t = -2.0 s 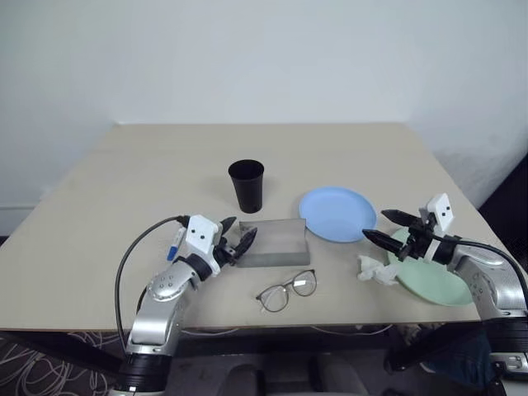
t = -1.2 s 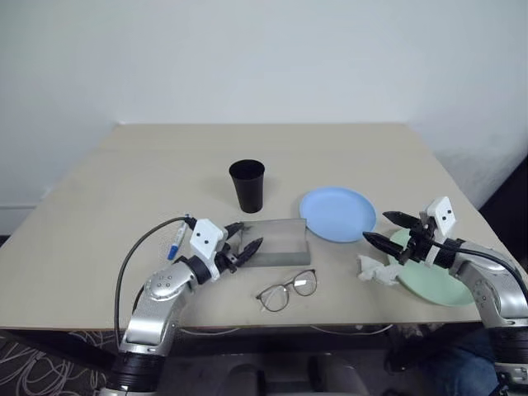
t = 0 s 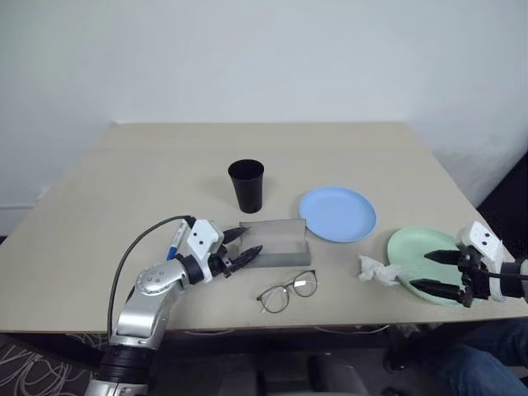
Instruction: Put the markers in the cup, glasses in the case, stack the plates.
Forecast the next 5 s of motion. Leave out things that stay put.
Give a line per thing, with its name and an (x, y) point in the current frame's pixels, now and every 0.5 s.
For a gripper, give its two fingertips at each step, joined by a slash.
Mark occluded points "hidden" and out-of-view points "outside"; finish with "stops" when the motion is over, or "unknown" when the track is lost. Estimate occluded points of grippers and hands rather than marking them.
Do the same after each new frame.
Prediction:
green plate: (434, 266) (434, 266) (434, 262) (433, 253) (431, 244) (392, 209) (346, 174) (323, 198) (322, 203) (320, 203) (317, 202)
crumpled white tissue: (379, 271) (379, 271) (378, 269) (376, 266) (374, 263) (366, 259) (361, 257) (361, 261) (361, 261) (360, 259) (353, 244)
thin-framed eyeglasses: (287, 290) (288, 290) (287, 290) (286, 287) (285, 285) (279, 284) (273, 284) (271, 290) stops
gray glasses case: (273, 243) (273, 243) (273, 243) (271, 241) (270, 240) (263, 240) (257, 241) (256, 243) stops
marker with black cap: hidden (207, 239) (207, 239) (205, 238) (204, 238) (198, 239) (193, 240) (189, 244) stops
marker with blue cap: (179, 238) (179, 238) (178, 237) (177, 237) (175, 237) (170, 239) (164, 242) (161, 245) (163, 244) (161, 245) (157, 245)
left gripper: (250, 228)/(263, 246) (258, 242)/(271, 262) (266, 252)/(276, 273) (269, 252)/(280, 274) (273, 252)/(284, 275) (271, 247)/(282, 269) (270, 242)/(280, 263) (263, 241)/(275, 262) (264, 241)/(275, 262) (267, 241)/(278, 263) (270, 242)/(280, 264)
right gripper: (424, 256)/(409, 282) (422, 273)/(411, 301) (420, 274)/(411, 299) (421, 267)/(414, 282) (422, 260)/(418, 265) (385, 228)/(382, 233) (341, 197)/(338, 201) (323, 217)/(323, 223) (326, 214)/(327, 241) (346, 229)/(349, 260) (354, 233)/(356, 260)

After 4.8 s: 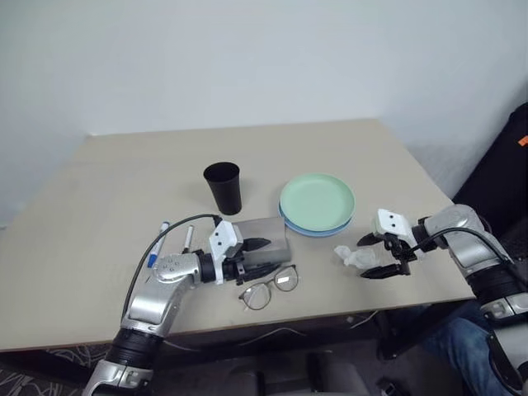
crumpled white tissue: (357, 257) (346, 224) (335, 191) (329, 207) (329, 214) stops
thin-framed eyeglasses: (270, 288) (269, 288) (269, 289) (271, 291) (274, 292) (273, 291) (273, 291) (273, 290) (273, 290) (276, 292) (282, 280)
left gripper: (271, 242)/(280, 265) (269, 242)/(278, 264) (266, 242)/(276, 263) (263, 240)/(274, 261) (264, 239)/(273, 261) (268, 256)/(270, 279) (271, 269)/(269, 292) (274, 278)/(272, 300) (278, 285)/(277, 296) (281, 286)/(280, 290) (285, 276)/(284, 280)
right gripper: (356, 244)/(361, 276) (349, 217)/(350, 236) (342, 191)/(340, 197) (338, 188)/(332, 201) (340, 199)/(337, 219) (333, 216)/(332, 237) (323, 232)/(323, 255) (313, 240)/(313, 263) stops

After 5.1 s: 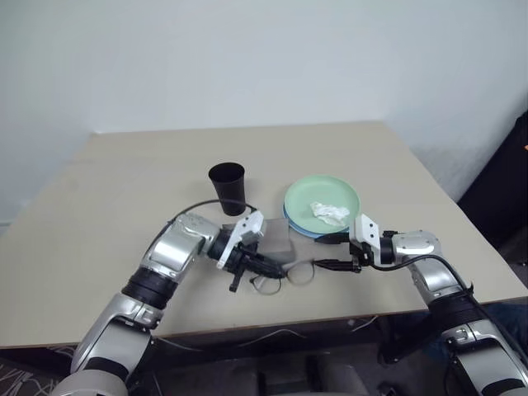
thin-framed eyeglasses: (283, 276) (275, 223) (262, 240) (259, 250) (260, 251) (260, 252) (260, 252) (260, 252) hidden hidden hidden
gray glasses case: (257, 244) (257, 244) (257, 244) (258, 244) (258, 244) (258, 244) (257, 245) (257, 251) (257, 261) (257, 265) (256, 265)
left gripper: (286, 273)/(285, 277) (276, 220)/(275, 224) (265, 237)/(263, 241) (264, 248)/(262, 252) (266, 244)/(264, 252) (267, 222)/(265, 228) (262, 214)/(260, 218) (259, 225)/(258, 228) (262, 227)/(261, 230) (246, 229)/(246, 232) (197, 224)/(211, 228)
right gripper: (314, 240)/(313, 262) (314, 239)/(313, 262) (316, 240)/(314, 262) (316, 240)/(314, 262) (316, 240)/(314, 262) (316, 240)/(314, 262) (315, 241)/(314, 263) (315, 237)/(313, 259) (318, 229)/(315, 250) (321, 225)/(316, 245) (320, 222)/(316, 241)

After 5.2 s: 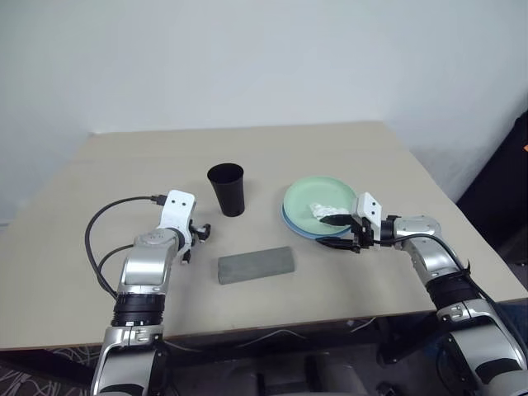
marker with black cap: (190, 245) (200, 241) (212, 237) (226, 188) (214, 124) hidden hidden hidden hidden hidden hidden
left gripper: (175, 221)/(196, 226) (195, 222)/(208, 226) (218, 219)/(223, 222) (232, 171)/(236, 173) (214, 105)/(221, 106) (214, 115)/(227, 120) (203, 130)/(223, 136) (153, 180)/(177, 182) (143, 217)/(166, 218) (151, 225)/(165, 225) (160, 192)/(166, 192)

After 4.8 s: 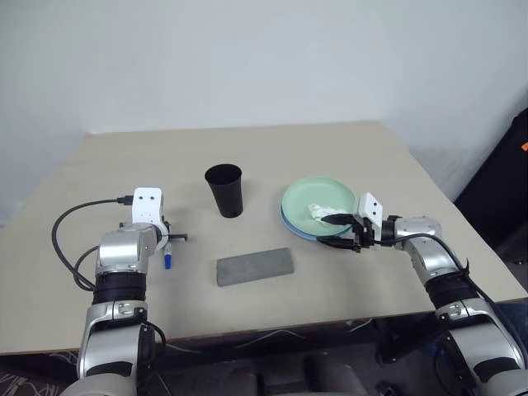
green plate: (319, 205) (319, 205) (316, 205) (314, 205) (314, 205) (315, 205) (315, 206) (314, 209) (313, 211) stops
marker with blue cap: (167, 245) (166, 247) (162, 249) (160, 249) (161, 249) (153, 195) (184, 128) (214, 139) (220, 184) (221, 187) (217, 188)
left gripper: (158, 223)/(164, 223) (160, 170)/(168, 170) (149, 210)/(168, 210) (148, 233)/(169, 232) (155, 236)/(166, 235) (148, 184)/(156, 182) (178, 114)/(188, 114) (210, 118)/(221, 119) (211, 131)/(229, 134) (212, 130)/(235, 135) (221, 185)/(237, 199)
right gripper: (321, 219)/(316, 238) (320, 218)/(315, 238) (321, 217)/(316, 237) (321, 215)/(317, 235) (321, 215)/(317, 234) (322, 214)/(317, 234) (324, 205)/(319, 224) (328, 193)/(322, 212) (332, 194)/(325, 212) (333, 195)/(327, 213) (346, 202)/(340, 219)

